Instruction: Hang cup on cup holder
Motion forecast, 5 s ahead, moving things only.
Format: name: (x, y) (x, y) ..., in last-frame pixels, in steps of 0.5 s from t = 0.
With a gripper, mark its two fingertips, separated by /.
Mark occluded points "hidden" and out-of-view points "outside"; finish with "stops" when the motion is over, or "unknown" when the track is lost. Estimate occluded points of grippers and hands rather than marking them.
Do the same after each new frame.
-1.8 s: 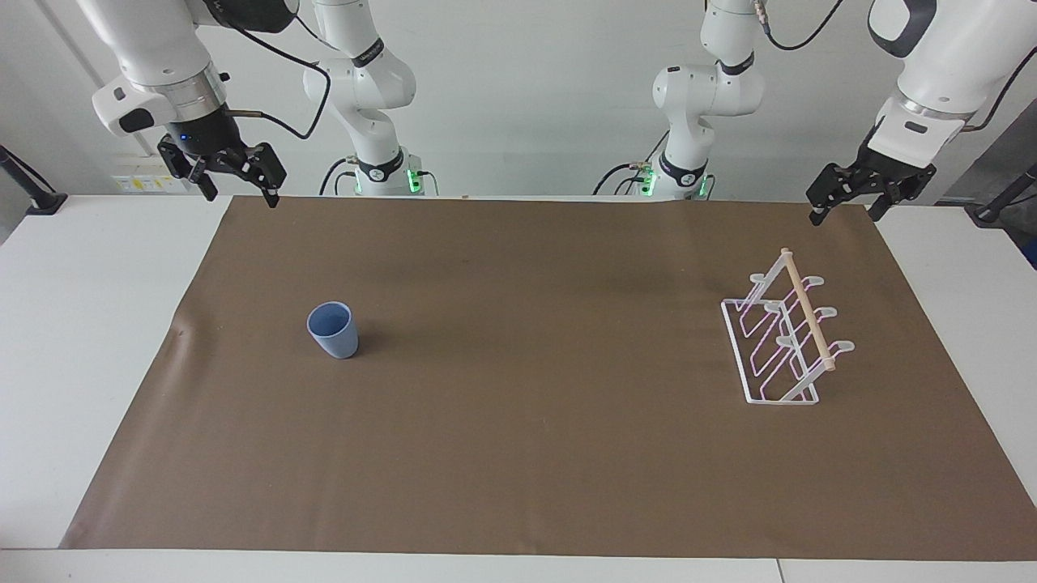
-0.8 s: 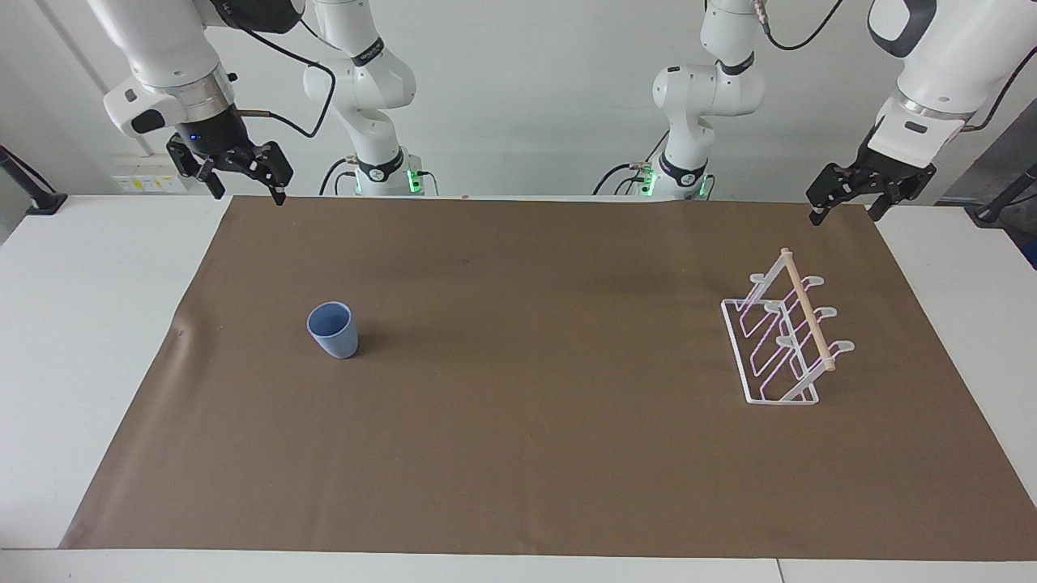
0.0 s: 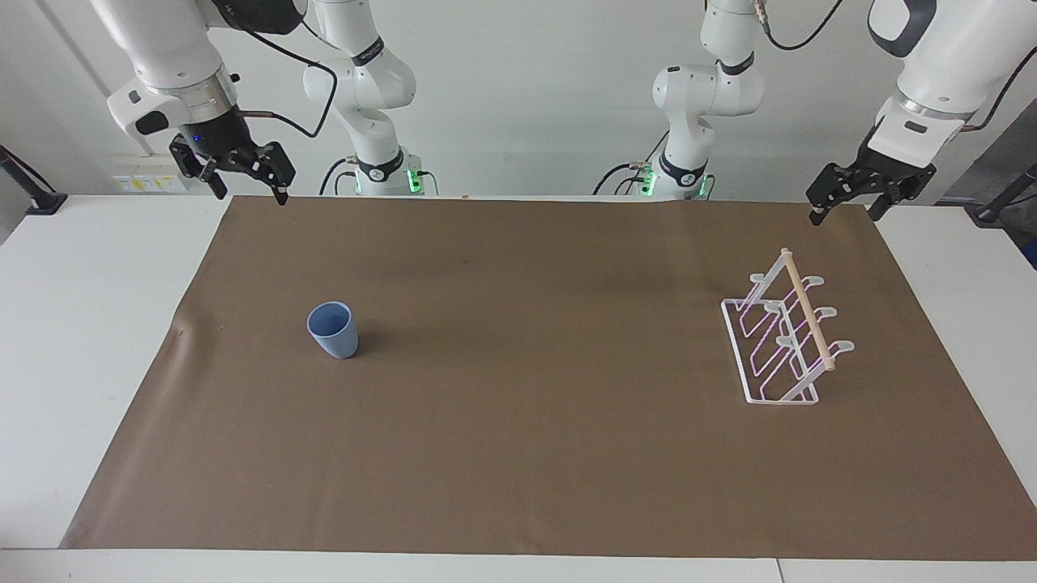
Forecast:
blue plastic cup: (332, 330) (332, 330) (332, 330) (332, 330) (333, 330) (334, 330) (347, 317) (384, 282) (438, 240) (492, 231) (539, 233)
robot's left gripper: (819, 221)/(874, 216) (819, 221)/(874, 216) (819, 221)/(874, 216) (819, 221)/(874, 216) (819, 221)/(874, 216) (819, 221)/(874, 216) (819, 221)/(874, 216) (818, 221)/(873, 216) (806, 222)/(860, 218) (797, 219)/(850, 216) (743, 240)/(773, 235)
robot's right gripper: (224, 195)/(281, 200) (236, 247)/(291, 247) (261, 303)/(313, 299) (281, 326)/(329, 318) (293, 330)/(332, 323) (313, 329)/(316, 329) (318, 327)/(320, 327) (359, 286)/(360, 285) (413, 246)/(414, 244) (472, 245)/(472, 243) (515, 243)/(515, 242)

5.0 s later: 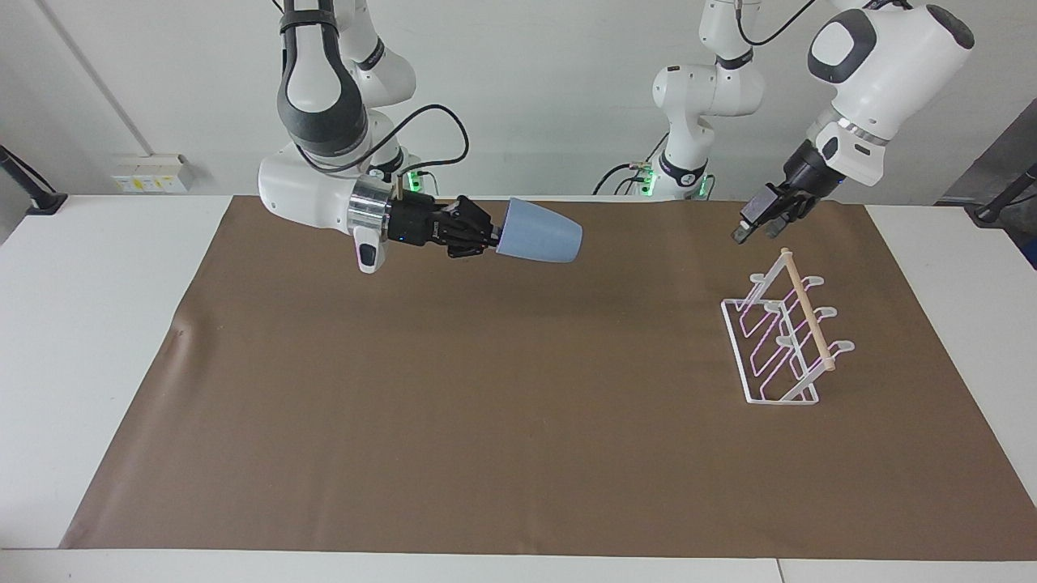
blue plastic cup: (540, 233) (556, 229) (565, 233) (568, 235) (569, 235) (569, 236) (569, 238) (573, 242) (626, 254) (738, 276) (802, 297)
robot's left gripper: (742, 240)/(773, 235) (680, 252)/(688, 237) (629, 243)/(617, 226) (616, 258)/(597, 242) (598, 264)/(579, 247) (592, 265)/(577, 252) (592, 268)/(579, 256) (589, 269)/(577, 256) (650, 290)/(656, 279) (750, 302)/(770, 290) (835, 321)/(858, 306)
robot's right gripper: (515, 243)/(516, 242) (535, 237)/(536, 236) (544, 242)/(544, 241) (545, 244)/(546, 242) (546, 244)/(546, 243) (545, 244)/(546, 243) (547, 247)/(547, 246) (535, 262)/(544, 241) (488, 283)/(510, 257) (410, 298)/(450, 284) (329, 287)/(380, 283)

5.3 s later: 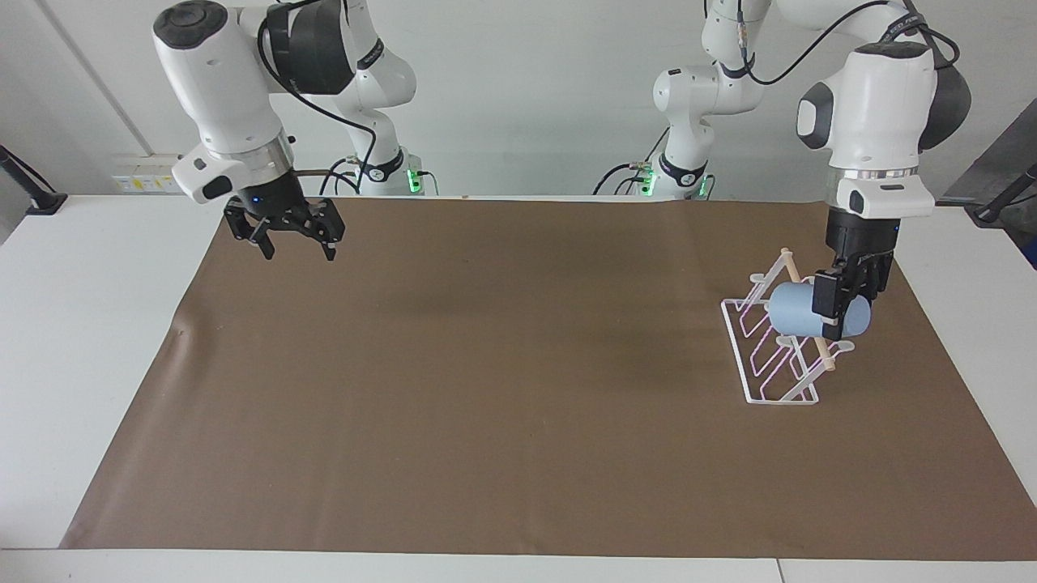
blue plastic cup: (818, 311) (810, 331) (807, 342) (813, 343) (813, 341) (812, 338) (792, 340) (771, 347) stops
robot's left gripper: (836, 336)/(861, 322) (813, 367)/(841, 354) (819, 371)/(847, 358) (824, 372)/(851, 358) (822, 368)/(850, 355) (823, 367)/(850, 354) (820, 364)/(855, 348) (820, 360)/(858, 343) (819, 324)/(859, 303) (813, 279)/(860, 263) (799, 242)/(851, 230)
robot's right gripper: (275, 257)/(332, 258) (221, 202)/(280, 207) (228, 206)/(284, 212) (230, 204)/(286, 210) (230, 204)/(286, 210) (227, 204)/(283, 210) (227, 204)/(283, 210) (227, 204)/(283, 210) (227, 204)/(283, 210) (223, 204)/(278, 210) (212, 202)/(270, 209)

